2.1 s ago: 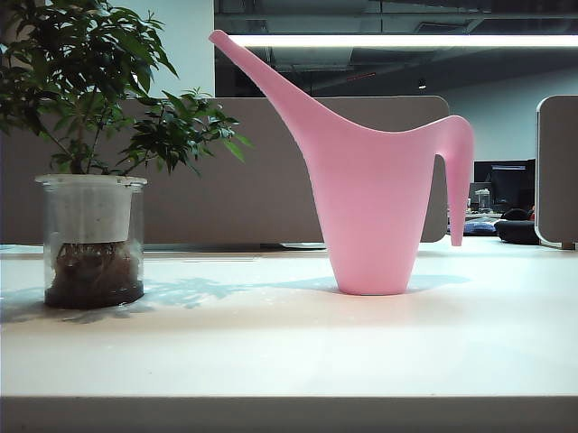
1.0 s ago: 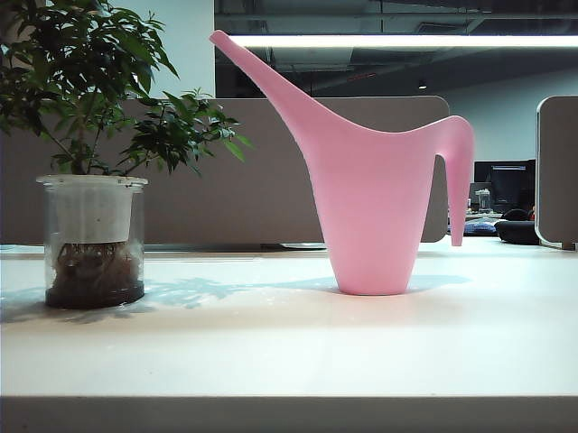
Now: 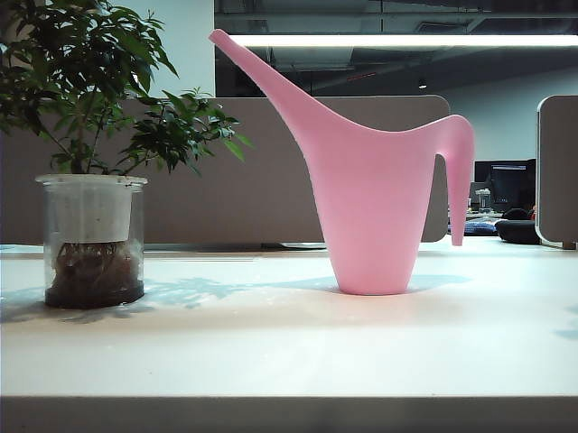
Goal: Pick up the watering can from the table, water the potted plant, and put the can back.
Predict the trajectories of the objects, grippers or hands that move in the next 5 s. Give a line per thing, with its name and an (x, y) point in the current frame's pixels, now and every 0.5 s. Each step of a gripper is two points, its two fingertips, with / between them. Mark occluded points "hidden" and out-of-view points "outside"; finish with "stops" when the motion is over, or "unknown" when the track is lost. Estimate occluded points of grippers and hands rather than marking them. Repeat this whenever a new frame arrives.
pink watering can: (365, 175) (365, 175) (365, 175) (365, 175) (365, 175) (371, 175) (374, 149) (362, 78) (331, 79) (325, 83) (317, 88)
robot's right gripper: (571, 41)/(572, 41) (487, 109)/(533, 112) (446, 182)/(500, 183) (439, 188)/(484, 187) (438, 185)/(483, 183) (450, 174)/(469, 173) (451, 152)/(470, 151) (428, 59)/(446, 54) (387, 32)/(403, 21) (377, 24)/(392, 10) (359, 16)/outside

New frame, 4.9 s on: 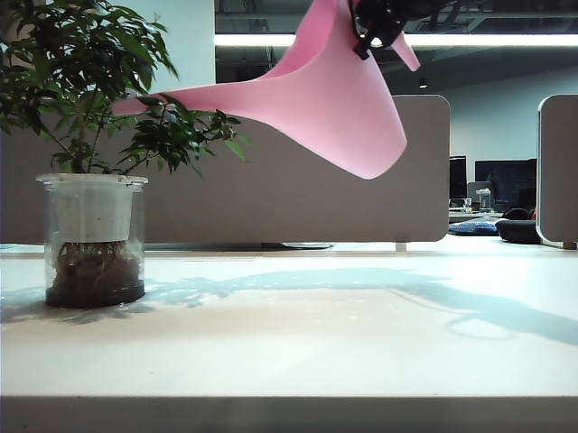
pink watering can: (316, 90) (318, 82) (313, 73) (315, 71) (308, 69) (301, 69) (301, 69) (331, 86) (346, 114) (354, 146) (380, 169)
robot's right gripper: (362, 20)/(375, 3) (361, 6)/outside outside outside outside outside outside (382, 31)/(397, 17) (423, 117)/(441, 115) (423, 172)/(441, 173) (461, 176)/(483, 176)

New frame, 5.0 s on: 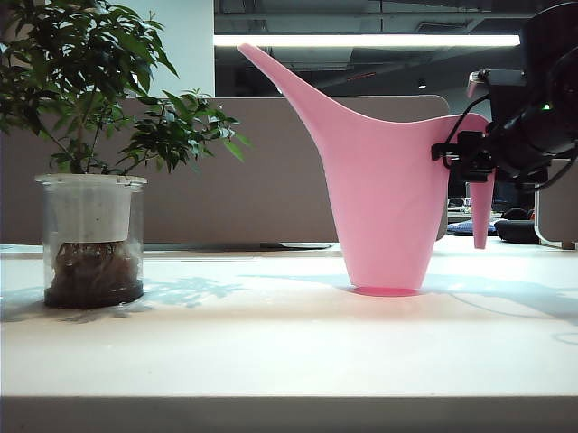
robot's left gripper: outside outside outside outside outside (24, 21)/(24, 21) (25, 87)/(25, 87) (20, 122)/(20, 122) outside stops
robot's right gripper: (462, 176)/(483, 176) (466, 172)/(491, 173) (466, 187)/(500, 187) (490, 144)/(527, 144) outside outside outside outside outside outside outside

